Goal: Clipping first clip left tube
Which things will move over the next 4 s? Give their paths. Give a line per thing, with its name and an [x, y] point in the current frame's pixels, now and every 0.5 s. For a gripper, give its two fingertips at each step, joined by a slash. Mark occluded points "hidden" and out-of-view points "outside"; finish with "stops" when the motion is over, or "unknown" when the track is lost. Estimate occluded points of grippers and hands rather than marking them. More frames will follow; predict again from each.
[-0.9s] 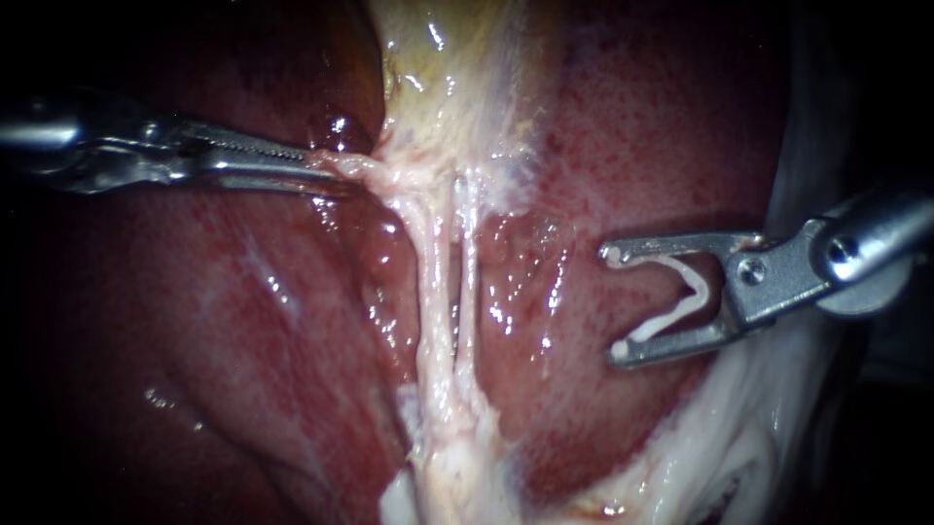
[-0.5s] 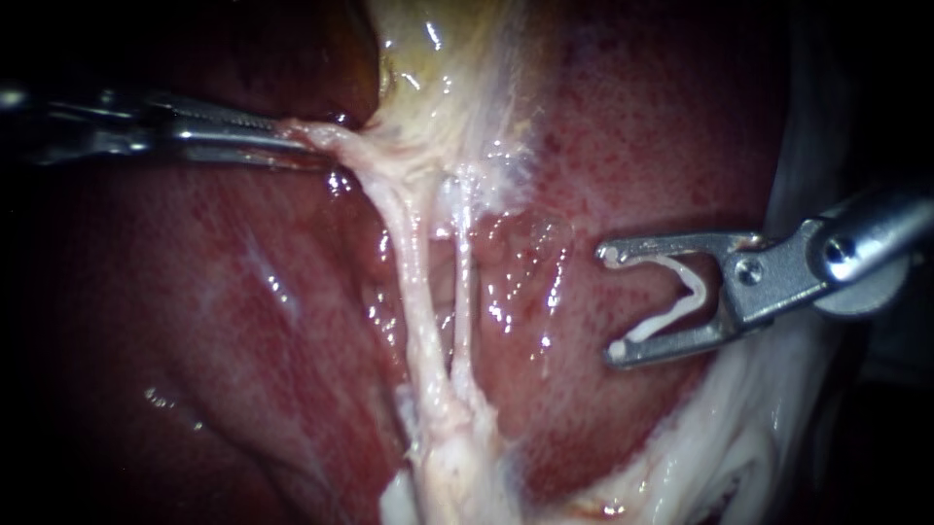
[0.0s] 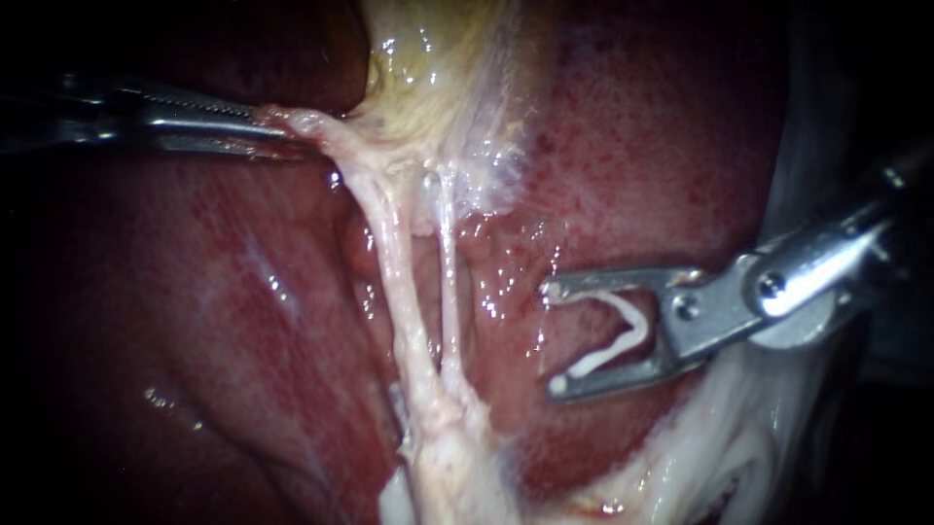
white surgical clip: [598, 335] [501, 376] [482, 383] [451, 391] [422, 410] [403, 421] [395, 429] [389, 433] [385, 432]
right gripper: [544, 289]/[550, 391] [452, 334]/[448, 427] [433, 343]/[433, 433] [403, 350]/[406, 441] [372, 371]/[374, 462] [352, 384]/[351, 469] [341, 402]/[341, 473] [332, 419]/[333, 463] [325, 427]/[330, 445]

